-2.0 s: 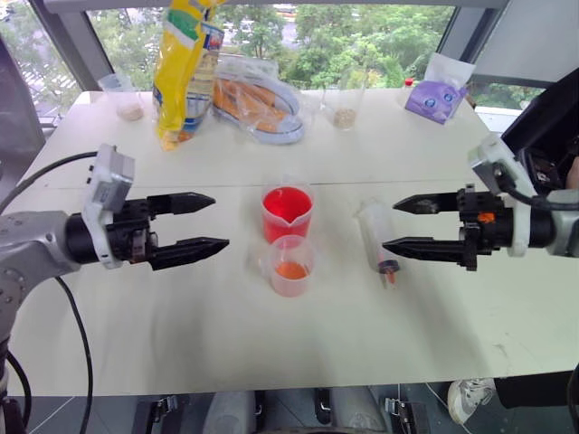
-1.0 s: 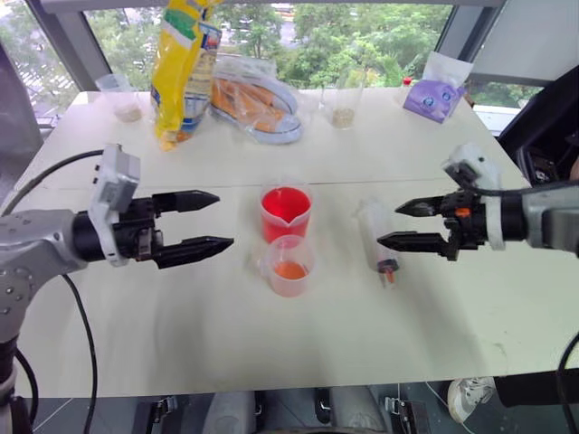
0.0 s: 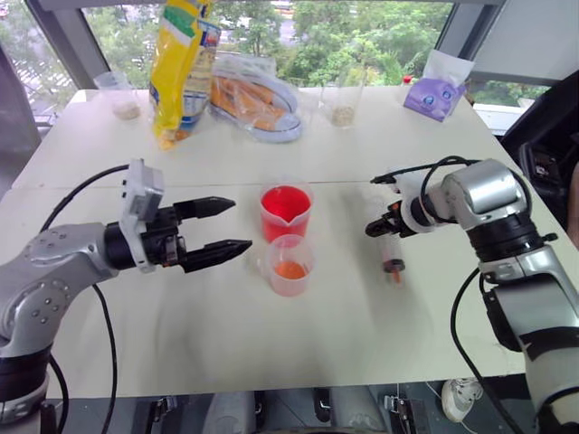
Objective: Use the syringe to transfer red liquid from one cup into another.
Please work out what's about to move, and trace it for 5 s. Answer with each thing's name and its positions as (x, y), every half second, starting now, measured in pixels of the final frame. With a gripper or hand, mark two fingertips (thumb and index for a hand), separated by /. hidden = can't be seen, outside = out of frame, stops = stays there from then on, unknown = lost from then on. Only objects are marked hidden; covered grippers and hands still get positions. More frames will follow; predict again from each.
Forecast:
large clear plastic syringe: (385, 237) (352, 153) (299, 98) (284, 147) (279, 162) (277, 164) (276, 166) (279, 163) (280, 162) (274, 161) (279, 147)
left gripper: (236, 203)/(253, 242) (229, 176)/(245, 216) (231, 148)/(244, 189) (239, 129)/(252, 170) (260, 108)/(276, 146) (268, 114)/(281, 138) (274, 120)/(282, 127) (279, 115)/(286, 122) (280, 112)/(288, 118) (273, 102)/(288, 125) (215, 121)/(234, 155)
right gripper: (377, 224)/(365, 232) (350, 136)/(329, 150) (303, 76)/(274, 88) (288, 129)/(263, 145) (281, 145)/(258, 162) (280, 146)/(257, 164) (279, 147)/(255, 165) (282, 148)/(259, 166) (283, 149)/(261, 167) (277, 153)/(254, 171) (283, 133)/(259, 151)
hand on the right: outside outside (541, 143)/(531, 148) (532, 146)/(525, 155) (531, 149)/(523, 157) (534, 152)/(525, 161) (537, 155)/(528, 164) (539, 156)/(530, 164) (540, 157)/(534, 166) (539, 156)/(529, 165) (544, 163)/(533, 170)

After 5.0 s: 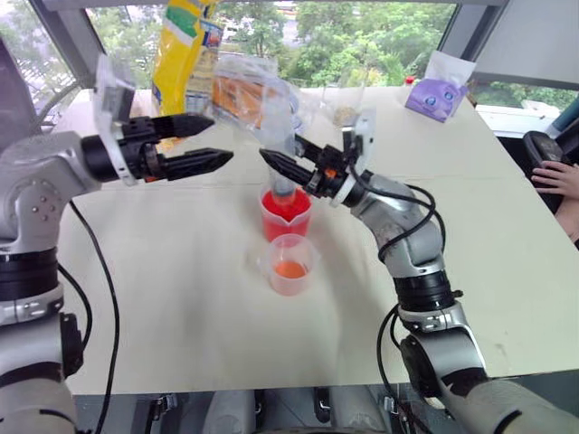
large clear plastic syringe: (279, 147) (295, 140) (282, 190) (282, 195) (282, 198) (283, 203) (282, 206) (285, 201) (320, 158) (363, 107) (389, 230)
left gripper: (215, 121)/(234, 155) (231, 129)/(245, 164) (251, 128)/(253, 171) (263, 138)/(266, 169) (275, 146)/(279, 161) (282, 155)/(286, 164) (281, 160)/(284, 168) (282, 152)/(283, 171) (262, 157)/(267, 192) (237, 174)/(247, 208) (240, 187)/(251, 226)
right gripper: (283, 133)/(259, 151) (299, 133)/(270, 156) (286, 175)/(260, 200) (285, 180)/(260, 205) (284, 184)/(260, 210) (285, 185)/(261, 212) (283, 184)/(259, 209) (286, 176)/(261, 202) (322, 134)/(300, 149) (365, 83)/(346, 87) (384, 212)/(370, 220)
hand on the left: outside outside outside outside outside (570, 135)/(551, 129) (563, 149)/(528, 153) (558, 121)/(522, 120) (557, 123)/(527, 121) (559, 124)/(536, 119) (557, 158)/(534, 156)
hand on the right: (544, 163)/(533, 170) (565, 188)/(539, 197) (564, 191)/(540, 198) (564, 187)/(546, 194) (566, 181)/(554, 188) (546, 175)/(538, 185) (536, 173)/(528, 178) (519, 155)/(511, 160) outside outside (561, 175)/(552, 182)

